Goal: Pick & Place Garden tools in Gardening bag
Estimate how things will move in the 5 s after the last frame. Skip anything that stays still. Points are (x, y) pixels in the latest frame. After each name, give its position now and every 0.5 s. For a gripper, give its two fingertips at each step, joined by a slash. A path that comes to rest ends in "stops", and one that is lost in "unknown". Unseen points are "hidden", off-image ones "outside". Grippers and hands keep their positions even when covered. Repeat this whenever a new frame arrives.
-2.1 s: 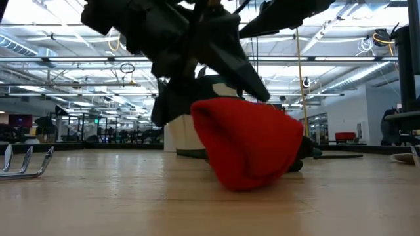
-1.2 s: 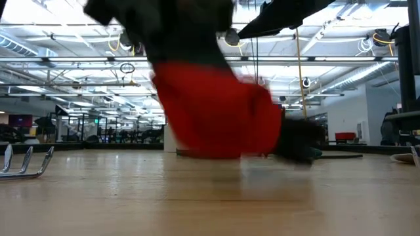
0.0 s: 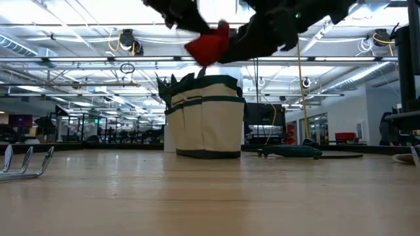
red and black gardening glove: (212, 45) (213, 61) (212, 74) (204, 76) (198, 77) (200, 75) (201, 73) hidden hidden hidden hidden
beige and green gardening bag: (205, 117) (203, 117) (201, 118) (195, 117) (189, 116) stops
robot's left gripper: (212, 32)/(212, 32) (219, 61)/(219, 61) (209, 79)/(209, 79) (195, 93)/(194, 93) (192, 92)/(191, 92) (194, 76)/(185, 76) (203, 33)/(202, 30) (205, 86)/(205, 86) (195, 113)/(195, 113) (193, 114)/(191, 114) (193, 84)/(186, 83)
robot's right gripper: (221, 62)/(219, 61) (226, 80)/(225, 79) (230, 85)/(230, 85) (230, 85)/(230, 85) (227, 82)/(227, 82) (228, 83)/(228, 83) (227, 82)/(227, 82) stops

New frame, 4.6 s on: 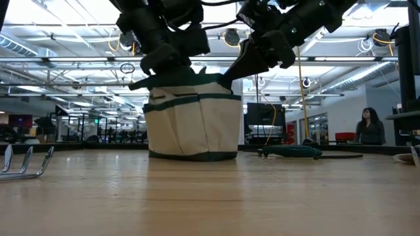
wooden-handled metal trowel: hidden hidden hidden hidden hidden hidden hidden hidden (2, 158) (28, 93) (80, 71)
robot's left gripper: (193, 112)/(191, 112) (193, 73)/(187, 72) (165, 50)/(159, 45) (103, 48)/(98, 34) outside outside outside outside outside (23, 100)/(23, 94) (144, 12)/(142, 7)
robot's right gripper: (225, 79)/(225, 79) (226, 80)/(226, 80) (226, 70)/(224, 70) (227, 60)/(225, 60) (227, 60)/(224, 60) (227, 60)/(224, 60) (227, 60)/(224, 60) (227, 60)/(224, 60) (227, 60)/(224, 60) (226, 59)/(224, 59) (227, 55)/(223, 57)

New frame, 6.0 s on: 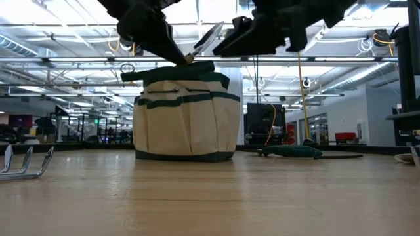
beige and green gardening bag: (185, 115) (180, 115) (176, 115) (174, 113) (176, 109) (178, 109) (180, 112) stops
wooden-handled metal trowel: (193, 55) (186, 64) (179, 72) (175, 83) hidden hidden hidden hidden hidden hidden hidden
robot's left gripper: (187, 64)/(186, 64) (170, 83)/(168, 85) (169, 84)/(167, 85) (162, 90)/(158, 92) (169, 87)/(163, 90) (178, 77)/(166, 88) (178, 42)/(169, 48) (149, 41)/(139, 26) (114, 42)/(103, 13) (99, 76)/(80, 57) (111, 76)/(94, 62)
robot's right gripper: (223, 54)/(216, 53) (216, 71)/(210, 69) (213, 83)/(211, 81) (217, 81)/(217, 81) (218, 70)/(218, 70) (218, 71)/(218, 71) (221, 74)/(221, 74) (221, 74)/(221, 74) (221, 74)/(221, 74) (222, 73)/(219, 73) (225, 71)/(218, 72)

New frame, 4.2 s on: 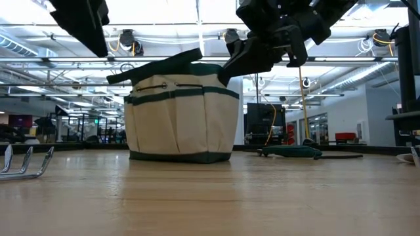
green pruning shears with strap: (290, 151) (290, 151) (290, 151) (290, 151) (290, 151) (290, 151) (290, 151) (290, 151) (289, 151) (287, 151) (282, 140)
robot's left gripper: (107, 56)/(92, 32) (99, 78)/(79, 59) (113, 75)/(95, 63) (117, 77)/(99, 71) (121, 76)/(103, 71) (128, 81)/(115, 77) (140, 86)/(132, 83) (148, 89)/(143, 88) (148, 89)/(144, 87) (132, 95)/(119, 89) (99, 95)/(80, 98)
robot's right gripper: (222, 74)/(221, 74) (223, 73)/(218, 74) (226, 69)/(218, 70) (255, 56)/(246, 59) (285, 98)/(283, 99) (294, 124)/(293, 123) (298, 141)/(298, 139) (289, 135)/(289, 134) (296, 153)/(295, 151) (297, 153)/(297, 153) (294, 143)/(294, 143)

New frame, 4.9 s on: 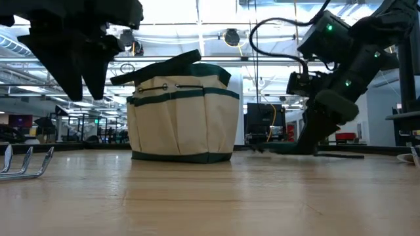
green pruning shears with strap: (285, 148) (271, 106) (253, 39) (241, 4) (220, 5) (190, 25) (177, 43) (181, 50) (183, 55) (182, 60) (182, 61)
robot's left gripper: (98, 100)/(76, 102) (114, 73)/(100, 80) (137, 59)/(123, 71) (148, 54)/(135, 67) (145, 57)/(131, 69) (142, 53)/(129, 65) (133, 54)/(120, 66) (134, 56)/(122, 67) (161, 48)/(152, 60) (185, 55)/(175, 62) (181, 64)/(179, 65)
robot's right gripper: (296, 148)/(296, 148) (284, 100)/(285, 102) (268, 32)/(268, 36) outside outside (183, 16)/(184, 21) (180, 36)/(180, 41) (187, 32)/(187, 38) (198, 53)/(198, 59) stops

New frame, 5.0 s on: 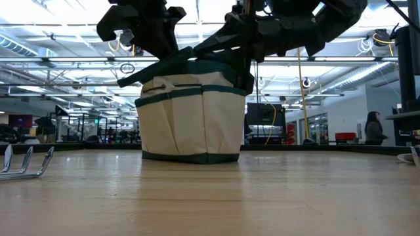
beige and green gardening bag: (190, 111) (190, 109) (190, 109) (190, 109) (192, 109) (199, 108) (196, 108) (193, 108) stops
green pruning shears with strap: (182, 61) (181, 57) (181, 57) (182, 57) (188, 52) (193, 45) (184, 49) (175, 53) (165, 57) hidden hidden
robot's left gripper: (181, 64)/(179, 65) (179, 65)/(176, 67) (179, 68)/(176, 69) (179, 67)/(176, 68) (186, 62)/(182, 63) (193, 55)/(190, 56) (189, 81)/(185, 83) (174, 92)/(170, 93) (175, 91)/(170, 93) (180, 82)/(164, 92) (178, 58)/(169, 66)
robot's right gripper: (198, 51)/(199, 59) (203, 36)/(203, 51) (237, 34)/(230, 46) (229, 54)/(222, 56) (232, 70)/(227, 71) (233, 68)/(233, 68) (232, 69)/(232, 69) (234, 70)/(234, 70) (232, 67)/(232, 67) stops

